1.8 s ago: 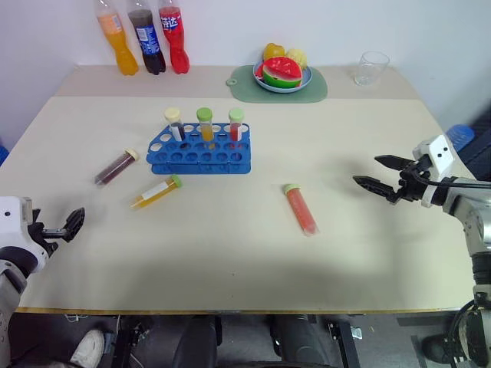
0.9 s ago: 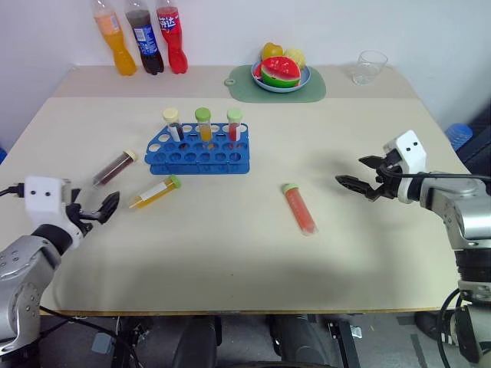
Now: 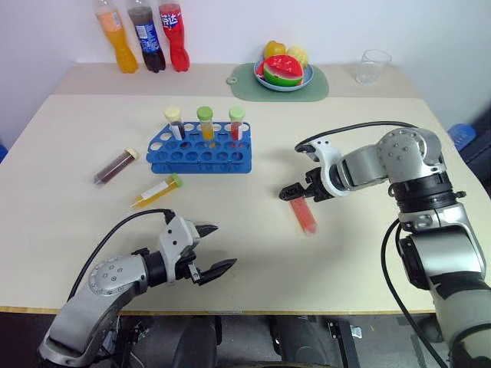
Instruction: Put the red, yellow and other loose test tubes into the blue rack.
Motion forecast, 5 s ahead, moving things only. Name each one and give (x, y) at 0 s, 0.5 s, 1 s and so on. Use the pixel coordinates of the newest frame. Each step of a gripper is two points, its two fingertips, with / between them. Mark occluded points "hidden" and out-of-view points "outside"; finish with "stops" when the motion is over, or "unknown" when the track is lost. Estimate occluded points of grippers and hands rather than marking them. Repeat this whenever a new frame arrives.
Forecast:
red test tube with green cap: (301, 209) (286, 201) (244, 157) (225, 130) (230, 132) (226, 134) (228, 134) (231, 135) (231, 136) (227, 143) (230, 148)
left gripper: (237, 259)/(218, 227) (231, 249)/(209, 220) (209, 221)/(181, 201) (196, 203)/(164, 189) (196, 199)/(165, 186) (197, 202)/(166, 188) (197, 202)/(166, 188) (197, 202)/(166, 188) (197, 201)/(165, 188) (196, 201)/(165, 187) (183, 189)/(151, 176)
right gripper: (279, 197)/(292, 189) (269, 189)/(281, 182) (231, 145)/(247, 139) (215, 117)/(234, 113) (220, 120)/(238, 117) (216, 123)/(234, 119) (219, 124)/(236, 119) (222, 125)/(239, 121) (222, 126)/(239, 121) (217, 136)/(233, 131) (209, 127)/(236, 111)

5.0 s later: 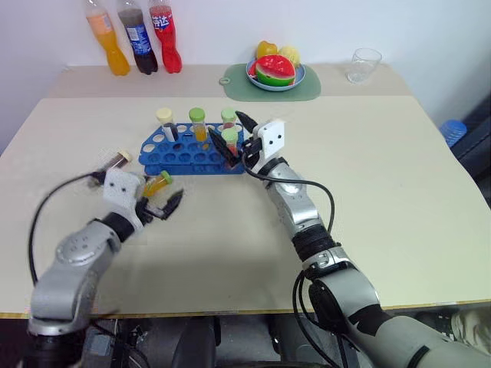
red test tube with green cap: (230, 148) (230, 148) (229, 148) (234, 148) (242, 148) (242, 148) (242, 148) (242, 148) (242, 148) (240, 148) (237, 148)
yellow test tube with green cap: (148, 189) (148, 189) (143, 199) (157, 169) (190, 121) (207, 133) (209, 134) (209, 139) (209, 146) (208, 147) (205, 147)
dark brown test tube with cream cap: (108, 169) hidden hidden hidden (121, 164) (121, 164) (121, 164) (121, 164) (121, 164) (120, 165) (108, 151)
left gripper: (183, 189)/(151, 176) (162, 189)/(153, 185) (157, 199)/(148, 191) (169, 164)/(155, 158) (199, 110)/(181, 109) (215, 122)/(198, 121) (217, 124)/(200, 124) (220, 125)/(198, 124) (167, 128)/(148, 128) (136, 157)/(122, 149) (121, 154)/(107, 144)
right gripper: (209, 127)/(236, 111) (242, 173)/(255, 140) (246, 200)/(257, 165) (246, 214)/(257, 180) (243, 208)/(256, 176) (243, 203)/(256, 173) (244, 203)/(258, 173) (245, 203)/(259, 173) (250, 198)/(264, 168) (255, 196)/(269, 166) (257, 197)/(273, 168)

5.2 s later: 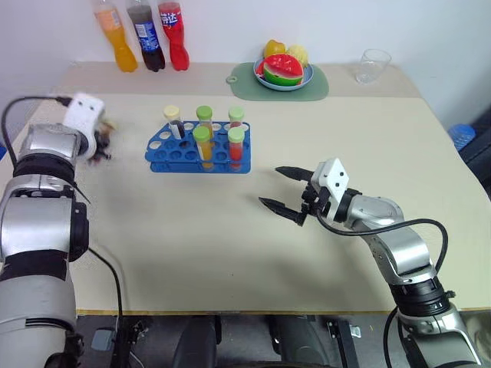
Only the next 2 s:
dark brown test tube with cream cap: (100, 142) (149, 133) (180, 130) stops
left gripper: (108, 141)/(97, 133) (157, 129)/(142, 127) (188, 123)/(171, 125) stops

